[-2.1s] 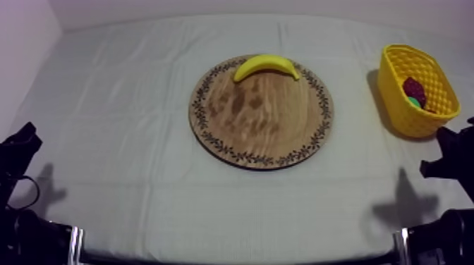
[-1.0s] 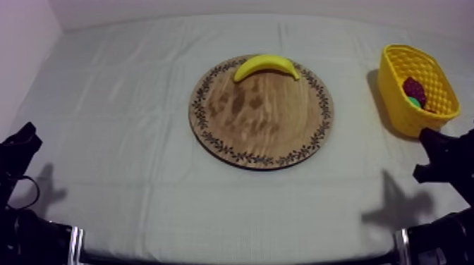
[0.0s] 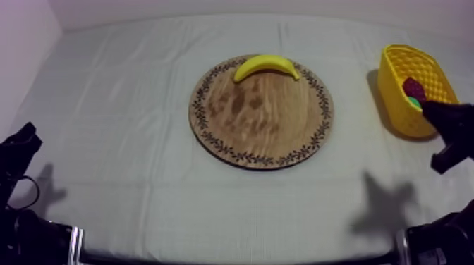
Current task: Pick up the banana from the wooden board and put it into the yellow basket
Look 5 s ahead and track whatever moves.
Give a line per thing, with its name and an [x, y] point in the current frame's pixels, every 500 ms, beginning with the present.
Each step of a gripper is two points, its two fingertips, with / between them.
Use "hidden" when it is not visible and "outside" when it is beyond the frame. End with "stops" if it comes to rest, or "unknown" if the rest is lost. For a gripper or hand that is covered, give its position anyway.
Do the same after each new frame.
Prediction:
yellow banana: [267, 64] [267, 64] [267, 64] [267, 64] [267, 64] [267, 64] [267, 64] [267, 64] [267, 64] [266, 63] [269, 51]
robot's right gripper: [428, 108]/[428, 107] [427, 33]/[428, 32] outside outside outside outside [277, 22]/outside [265, 52]/[273, 17] [256, 66]/[264, 33] [257, 71]/[264, 45] [259, 67]/[262, 54]

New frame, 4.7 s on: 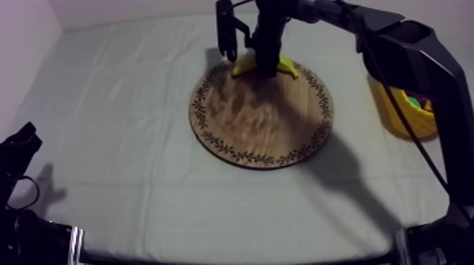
yellow banana: [265, 62] [271, 44] [277, 26] [288, 11] [324, 6] [381, 13] [433, 39] [436, 62] [429, 80] [417, 97] [417, 98]
robot's right gripper: [259, 69]/[263, 51] [259, 64]/[262, 51] [264, 42]/[268, 29] [279, 8]/outside [311, 7]/outside [372, 17]/[384, 8] [431, 39]/[444, 35] [434, 51]/[446, 48] [421, 77]/[433, 75] [412, 78]/[438, 75] [434, 55]/[466, 54]

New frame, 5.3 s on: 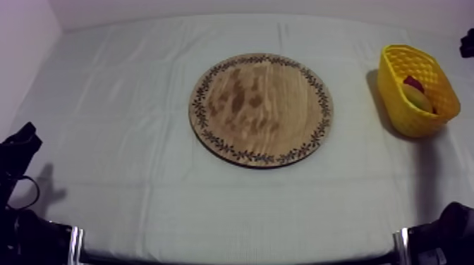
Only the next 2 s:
robot's right gripper: [462, 46]/outside outside [473, 96]/[473, 96] [443, 129]/[443, 129] [431, 131]/[431, 131]

